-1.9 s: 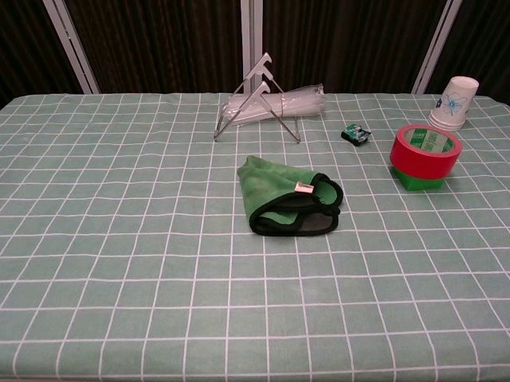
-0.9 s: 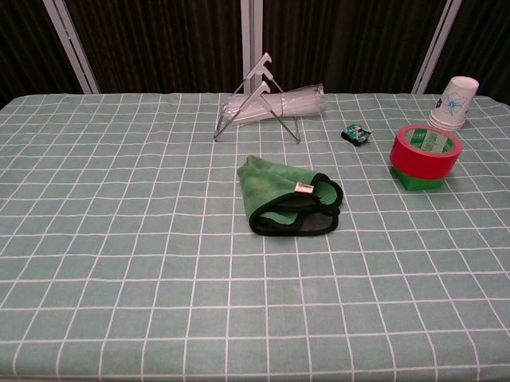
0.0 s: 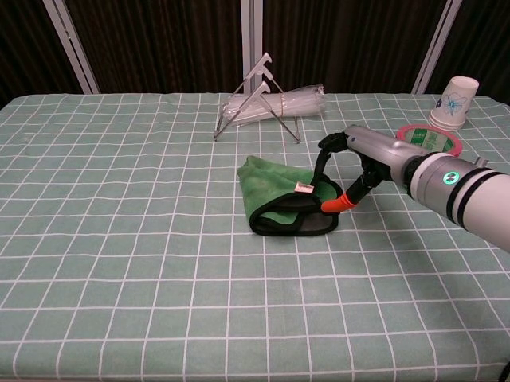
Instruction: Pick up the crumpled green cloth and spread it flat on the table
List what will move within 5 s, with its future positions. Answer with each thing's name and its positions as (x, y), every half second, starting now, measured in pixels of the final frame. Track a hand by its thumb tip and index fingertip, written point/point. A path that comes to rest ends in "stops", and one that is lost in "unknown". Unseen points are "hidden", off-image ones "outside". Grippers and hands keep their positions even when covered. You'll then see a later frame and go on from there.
green cloth with black trim: (287, 199) (287, 199) (288, 198) (291, 148) (241, 120) (217, 116) (201, 118) (197, 117) (196, 117) (192, 118) (190, 118)
left robot hand: outside outside outside outside (48, 124)/(53, 78) (111, 129)/(106, 110) (146, 139)/(134, 132) (153, 156)/(140, 143) (161, 164)/(148, 147) (164, 168)/(152, 147) (145, 179)/(146, 146)
right robot hand: (322, 208)/(316, 181) (292, 200)/(289, 177) (292, 189)/(292, 169) (272, 90)/(265, 68) (235, 29)/(235, 4) (197, 26)/(197, 3) (170, 32)/(171, 8) (165, 32)/(166, 8) (163, 32)/(164, 8) (157, 34)/(158, 10) (164, 30)/(166, 6)

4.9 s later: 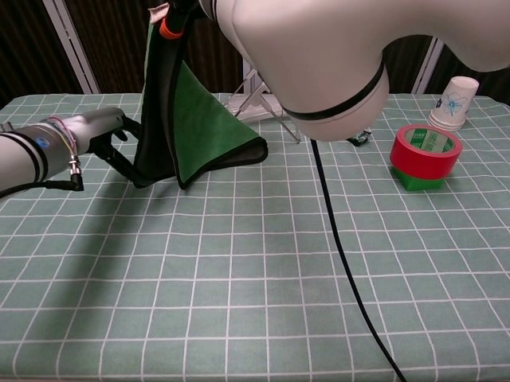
green cloth with black trim: (190, 118) (194, 118) (191, 117) (194, 102) (201, 81) (197, 67) (200, 116) (203, 166) (210, 200) (223, 226) (230, 247)
left robot hand: (146, 182)/(147, 146) (144, 168)/(143, 146) (134, 152)/(137, 136) (113, 124)/(118, 108) (90, 74)/(96, 55) (73, 34)/(73, 17) (73, 96)/(79, 79) (77, 165)/(88, 149) (91, 217)/(113, 187) (94, 235)/(131, 191) (90, 233)/(131, 185)
right robot hand: (162, 29)/(163, 6) (175, 30)/(176, 6) (185, 30)/(186, 6) (224, 14)/(224, 3) outside outside (280, 101)/(284, 86) (283, 143)/(285, 128) (292, 205)/(289, 188) (314, 255)/(301, 240) (326, 329)/(292, 263)

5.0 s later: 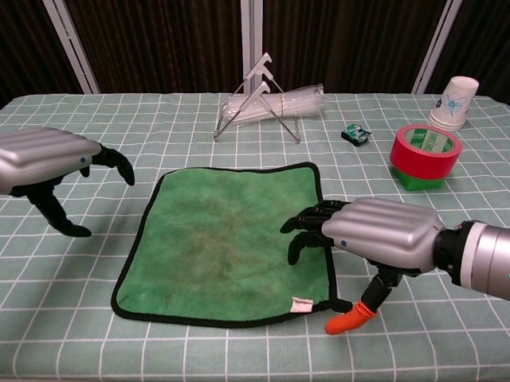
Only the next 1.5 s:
left robot hand: (90, 233)/(131, 185) (87, 225)/(125, 175) (84, 220)/(121, 170) (28, 166)/(48, 109)
right robot hand: (326, 329)/(292, 263) (324, 302)/(282, 218) (332, 300)/(291, 213) (430, 206)/(397, 113)

